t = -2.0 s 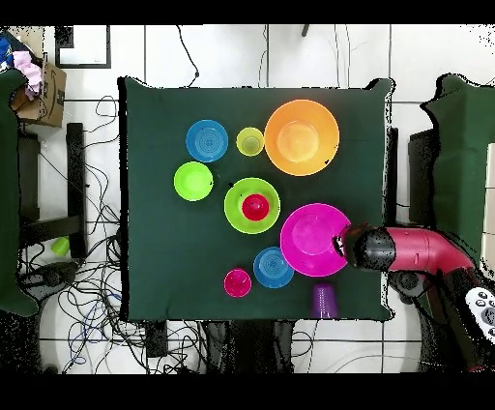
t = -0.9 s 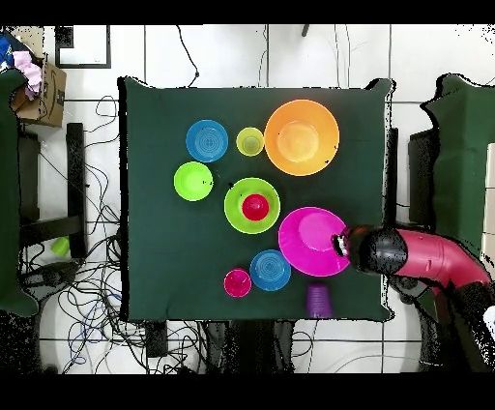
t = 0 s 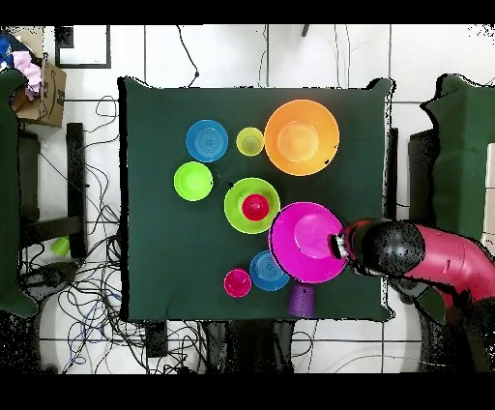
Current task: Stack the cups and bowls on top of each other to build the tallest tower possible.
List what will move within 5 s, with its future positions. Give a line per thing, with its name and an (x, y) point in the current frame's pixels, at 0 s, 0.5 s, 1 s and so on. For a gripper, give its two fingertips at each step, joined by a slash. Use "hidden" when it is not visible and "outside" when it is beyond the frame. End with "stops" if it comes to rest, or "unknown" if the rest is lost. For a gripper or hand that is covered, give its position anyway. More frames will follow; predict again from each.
large magenta bowl: (309, 242) (294, 243) (268, 246) (251, 236) (246, 244) (243, 249) (243, 250) (244, 237) (245, 231) (245, 229) (242, 222)
purple ribbed cup: (302, 300) (290, 299) (293, 299) (301, 300) (304, 300) (301, 300) stops
gripper: (343, 239)/(343, 239) (329, 240)/(329, 240) (301, 239)/(301, 239) (284, 228)/(284, 228) (278, 230)/(278, 230) (273, 234)/(273, 234) (275, 238)/(275, 238) (279, 240)/(279, 240) (282, 235)/(282, 235) (282, 228)/(282, 228) (278, 222)/(278, 222)

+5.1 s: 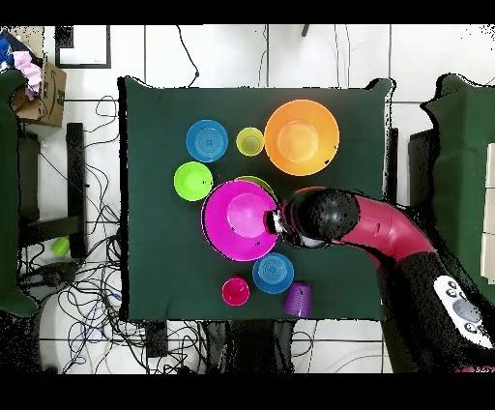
large magenta bowl: (241, 220) (237, 221) (240, 229) (242, 226) (241, 222) (244, 212) (246, 209) (244, 218) (242, 228) stops
gripper: (277, 220)/(277, 220) (270, 214)/(270, 214) (274, 214)/(274, 214) (274, 214)/(274, 214) (275, 214)/(275, 214) (280, 211)/(280, 211) (281, 209)/(281, 209) (278, 213)/(278, 213) stops

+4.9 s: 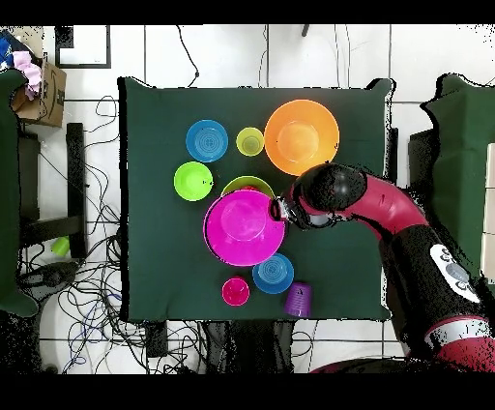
large magenta bowl: (244, 227) (248, 226) (250, 235) (242, 234) (246, 234) (251, 237) (252, 236) (258, 227) (276, 214) (296, 240) (299, 246)
medium green bowl: (247, 203) (247, 203) (247, 203) (247, 203) (247, 203) (247, 202) (247, 202) (249, 199) (251, 199) (248, 204) (234, 199)
red cup: (247, 200) (247, 200) (247, 200) (244, 197) (244, 196) (245, 195) (245, 193) (249, 186) (242, 192) (244, 200) (235, 188)
gripper: (277, 215)/(277, 215) (280, 211)/(280, 211) (273, 213)/(286, 211) (278, 218)/(278, 218) (282, 220)/(282, 220) (284, 219)/(284, 219) (285, 216)/(285, 216) (289, 207)/(289, 207) (287, 201)/(287, 201) (283, 216)/(283, 216) (285, 220)/(285, 220)

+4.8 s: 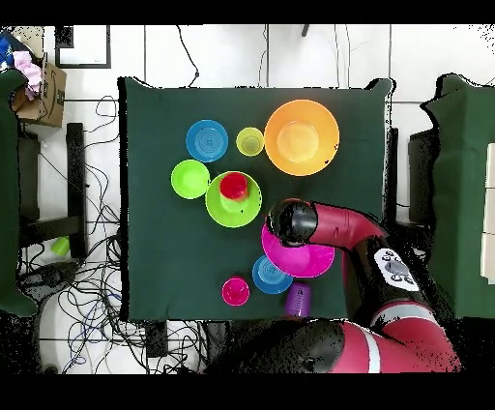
gripper: (283, 220)/(283, 220) (287, 222)/(287, 222) (293, 227)/(293, 227) (298, 227)/(298, 227) (299, 227)/(299, 227) (297, 226)/(297, 226) (289, 233)/(289, 233) (285, 235)/(285, 235) (290, 241)/(290, 241) (287, 247)/(291, 245) (280, 249)/(292, 244)

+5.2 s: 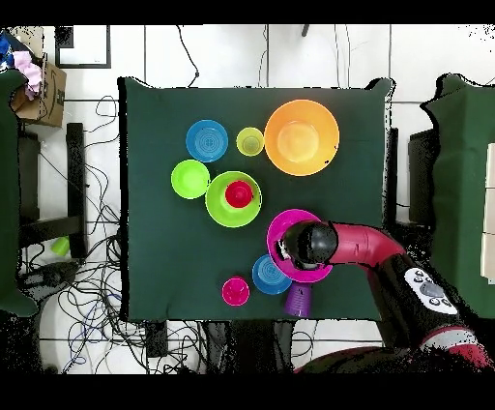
large magenta bowl: (301, 245) (300, 245) (300, 244) (298, 244) (291, 239) (288, 241) (294, 255) (295, 259) (295, 258) (307, 249) (302, 244)
small blue bowl: (272, 274) (272, 274) (272, 274) (272, 274) (272, 275) (271, 282) (267, 295) (266, 299) stops
gripper: (281, 248)/(293, 243) (289, 254)/(303, 250) (286, 251)/(301, 247) (265, 252)/(279, 247) (248, 255)/(261, 250) (254, 269)/(267, 263) (259, 278)/(268, 274) (261, 278)/(263, 277) (262, 279)/(264, 278) (275, 265)/(275, 265) (283, 262)/(283, 262)

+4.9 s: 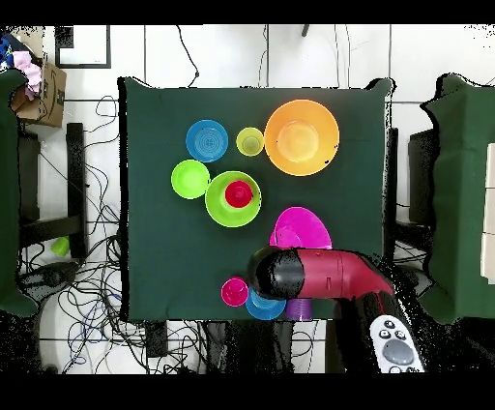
large magenta bowl: (301, 243) (308, 250) (312, 242) (300, 221) (281, 201) (265, 195) (257, 200) (253, 201) (248, 198) (240, 195) (234, 197)
gripper: (283, 261)/(283, 261) (286, 270)/(286, 270) (289, 265)/(289, 265) (275, 241)/(275, 241) (253, 217)/(253, 217) (239, 208)/(239, 208) (236, 212)/(236, 212) (236, 211)/(236, 211) (229, 210)/(229, 210) (210, 208)/(210, 208) (205, 205)/(205, 205)

